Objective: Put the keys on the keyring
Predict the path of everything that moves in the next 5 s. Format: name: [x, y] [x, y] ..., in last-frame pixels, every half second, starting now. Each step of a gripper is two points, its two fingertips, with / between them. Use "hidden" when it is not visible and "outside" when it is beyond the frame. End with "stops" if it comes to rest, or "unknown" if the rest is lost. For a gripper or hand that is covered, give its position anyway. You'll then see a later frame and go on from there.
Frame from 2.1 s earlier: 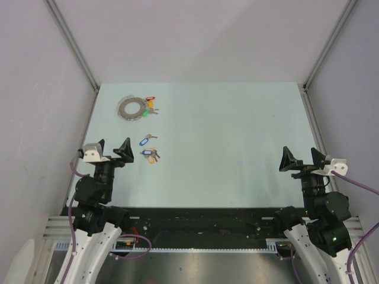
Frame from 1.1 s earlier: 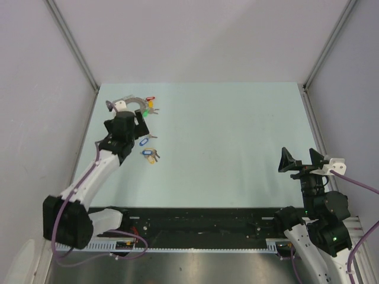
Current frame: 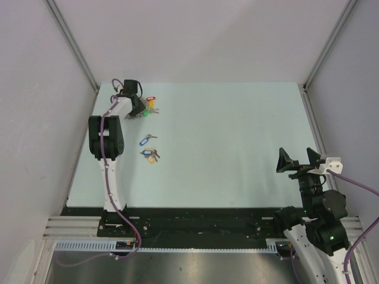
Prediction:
metal keyring disc with tagged keys: [134, 108] [142, 113] [193, 125] [213, 147] stops
robot's left gripper: [136, 115]/[141, 111] [147, 115]/[147, 115] [202, 133]/[202, 133] [197, 157]/[208, 163] [167, 136]/[187, 142] [143, 136]/[164, 138] [141, 136]/[162, 138] [142, 137]/[162, 139] [158, 140]/[176, 144] [200, 149]/[211, 154] [213, 153]/[217, 155]
robot's right gripper: [281, 147]/[307, 147] [279, 148]/[305, 147] [276, 149]/[301, 146] [260, 150]/[282, 143] [235, 152]/[253, 150] [217, 154]/[232, 153] [209, 156]/[214, 156] [212, 156]/[214, 156] [211, 147]/[216, 148] [238, 141]/[253, 143] [246, 142]/[265, 142]

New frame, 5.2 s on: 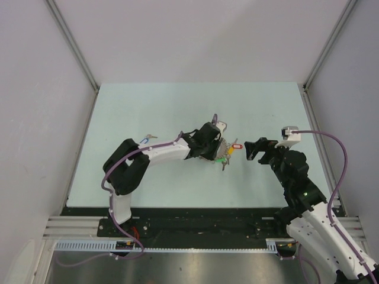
metal keyring disc with tagged keys: [213, 147] [213, 147] [213, 147] [213, 147] [213, 147] [213, 147] [213, 150] [212, 155] [209, 163] [212, 165] [212, 168]
robot's left gripper: [212, 154]/[216, 156] [212, 158]/[215, 159] [213, 159]/[215, 160] [214, 158]/[216, 159] [215, 158]/[216, 159] [216, 158]/[217, 158] [213, 153]/[213, 153] [214, 143]/[214, 143] [212, 151]/[212, 151] [215, 155]/[215, 155] [218, 157]/[218, 157]
robot's right gripper: [246, 142]/[265, 143] [245, 143]/[264, 144] [243, 146]/[262, 145] [241, 147]/[260, 146] [240, 147]/[258, 146] [239, 148]/[257, 147] [236, 149]/[254, 146] [225, 155]/[236, 144] [218, 156]/[224, 147] [215, 160]/[217, 154] [215, 163]/[215, 158]

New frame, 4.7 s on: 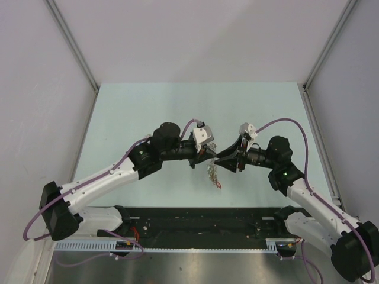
metal keyring disc with tagged keys: [213, 165] [212, 169] [213, 170] [214, 169] [214, 168] [215, 168] [215, 168] [214, 169] [212, 170] [203, 172] [202, 172]
robot's left gripper: [216, 155]/[216, 155] [219, 158]/[219, 158] [219, 158]/[219, 159] [201, 145]/[203, 151] [210, 162]/[211, 166] [214, 158]/[217, 166] [216, 155]/[218, 163] [218, 159]/[218, 160] [212, 162]/[212, 162] [202, 162]/[202, 162] [203, 164]/[203, 164]
robot's right gripper: [214, 161]/[216, 155] [215, 162]/[216, 157] [216, 160]/[216, 160] [216, 160]/[216, 160] [217, 159]/[217, 159] [217, 160]/[217, 160] [217, 160]/[217, 160] [217, 161]/[217, 161] [219, 165]/[220, 154] [216, 165]/[217, 152] [205, 163]/[205, 158]

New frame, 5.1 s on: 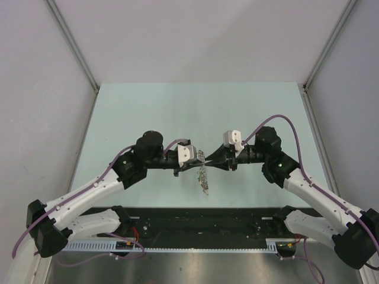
robot's left gripper: [202, 164]/[202, 164] [202, 164]/[202, 164] [202, 165]/[202, 165] [202, 166]/[202, 166] [197, 149]/[200, 164] [158, 135]/[176, 140] [148, 150]/[159, 147] [151, 152]/[158, 151] [158, 155]/[164, 154] [167, 159]/[173, 158] [178, 166]/[184, 167]
robot's right gripper: [205, 163]/[205, 159] [203, 166]/[203, 163] [203, 167]/[203, 164] [202, 167]/[202, 166] [203, 167]/[203, 167] [208, 160]/[208, 160] stops

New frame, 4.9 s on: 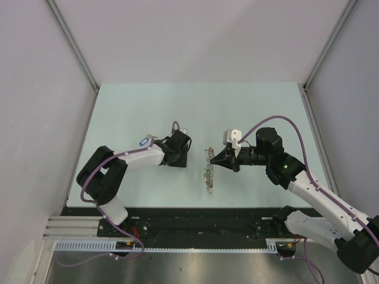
metal keyring disc with tagged keys: [209, 169] [208, 170] [208, 169] [209, 169] [209, 169] [210, 169] [213, 166] stops
key with yellow tag: hidden [174, 162] [174, 162] [175, 160] [176, 158] [185, 149] [191, 153] [184, 162] [186, 163] [190, 161] [191, 161]
robot's left gripper: [178, 164]/[184, 165] [172, 155]/[179, 155] [170, 157]/[174, 157] [170, 157]/[173, 157] [173, 158]/[174, 158] [183, 144]/[183, 144] [189, 143]/[189, 143] [185, 156]/[185, 156] [183, 160]/[183, 160] [192, 154]/[192, 154] [187, 157]/[191, 159]
robot's right gripper: [210, 161]/[210, 161] [211, 160]/[211, 160] [211, 160]/[211, 160] [211, 160]/[211, 160] [211, 160]/[211, 160] [212, 159]/[212, 159] [216, 156]/[216, 156] [218, 156]/[218, 156] stops

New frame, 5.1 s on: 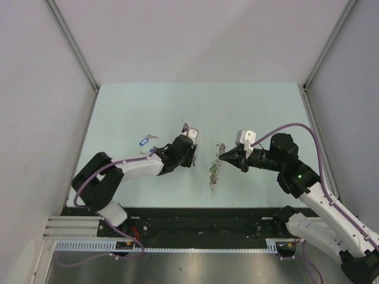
key with yellow tag: [191, 161] [191, 161] [191, 161] [191, 161] [191, 161] [192, 160] [197, 159] [213, 159] [222, 161] [220, 163] [219, 163]
robot's left gripper: [186, 157]/[192, 159] [195, 148]/[200, 151] [198, 155]/[200, 157] [196, 156]/[198, 158] [196, 156]/[197, 157] [197, 155]/[197, 155] [201, 151]/[201, 151] [218, 153]/[218, 153] [226, 157]/[226, 157] [217, 158]/[224, 162] [199, 135]/[211, 142]

